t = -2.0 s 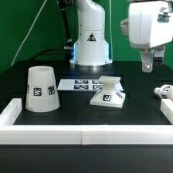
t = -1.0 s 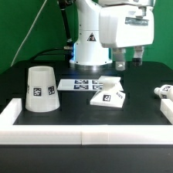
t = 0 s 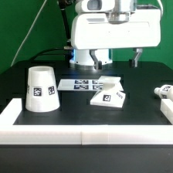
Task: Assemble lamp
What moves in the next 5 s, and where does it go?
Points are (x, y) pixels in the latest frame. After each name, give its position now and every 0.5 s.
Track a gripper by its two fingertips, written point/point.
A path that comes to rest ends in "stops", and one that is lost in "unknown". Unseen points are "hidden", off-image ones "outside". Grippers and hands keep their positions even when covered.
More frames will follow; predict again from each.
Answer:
white lamp base: (108, 94) (108, 94) (108, 94) (108, 94) (108, 94) (109, 94) (116, 97) (127, 103) (137, 109) (144, 113) (153, 117)
gripper: (100, 69)/(129, 68) (97, 70)/(127, 69) (93, 72)/(120, 71) (95, 76)/(121, 76) (96, 83)/(123, 83) (100, 83)/(120, 83) (100, 83)/(120, 83) (112, 91)/(134, 90) (126, 97)/(149, 95) (130, 101)/(154, 98) (143, 108)/(168, 104)

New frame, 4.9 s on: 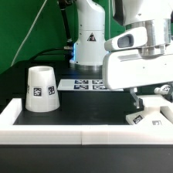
gripper: (141, 107)/(165, 103) (142, 109)/(170, 105) (137, 98)/(168, 93) (153, 77)/outside (162, 79)/outside outside outside outside (171, 85)/outside (170, 90)/outside (170, 96)/outside

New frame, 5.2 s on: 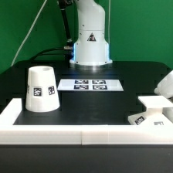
white lamp bulb: (170, 93) (170, 92) (170, 90) (165, 77) (158, 71) (156, 61) (156, 57) (155, 52) (154, 52) (155, 55) (158, 59)
gripper: (169, 97)/outside (169, 99)/outside (168, 97)/outside (157, 75)/outside (150, 71)/(168, 66) (147, 62)/(166, 59) (146, 54)/(166, 52) (144, 48)/(165, 49) (142, 47)/(164, 48) (146, 50)/(168, 51) (150, 54)/(171, 55)

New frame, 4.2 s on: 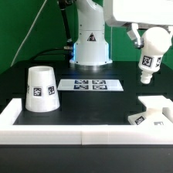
white lamp base: (155, 118) (155, 118) (155, 118) (155, 117) (154, 117) (153, 116) stops
white lamp bulb: (154, 52) (157, 57) (159, 61) (162, 67) (162, 74) (159, 77) (156, 77) (154, 76) (154, 76) stops
gripper: (142, 48)/(163, 49) (150, 53)/(171, 53) (150, 55)/(171, 56) (150, 62)/(171, 63) (151, 69)/(171, 68) (147, 72)/(169, 72) (145, 72)/(171, 72) (143, 59)/(169, 60) (143, 59)/(169, 60) (145, 65)/(170, 61) (143, 70)/(168, 66)

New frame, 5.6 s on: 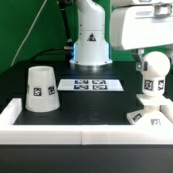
gripper: (145, 70)/(165, 66) (142, 69)/(169, 66) (142, 68)/(171, 67) (143, 68)/(170, 68) (143, 68)/outside (143, 69)/outside (147, 69)/(171, 66) (152, 71)/(166, 68) (158, 72)/(160, 69) (162, 73)/(154, 71) (161, 73)/(154, 71)

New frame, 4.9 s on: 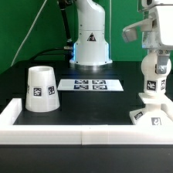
white lamp bulb: (156, 76) (155, 76) (157, 76) (155, 76) (153, 75) (152, 75) (153, 75) (154, 76) (155, 77) stops
gripper: (161, 73)/(154, 71) (155, 73)/(159, 71) (150, 73)/(167, 71) (146, 72)/(169, 71) (138, 72)/(166, 72) (139, 73)/(165, 72) (143, 72)/(165, 72) (142, 72)/(167, 72) (140, 74)/outside (140, 76)/(171, 72) (147, 76)/(170, 71)

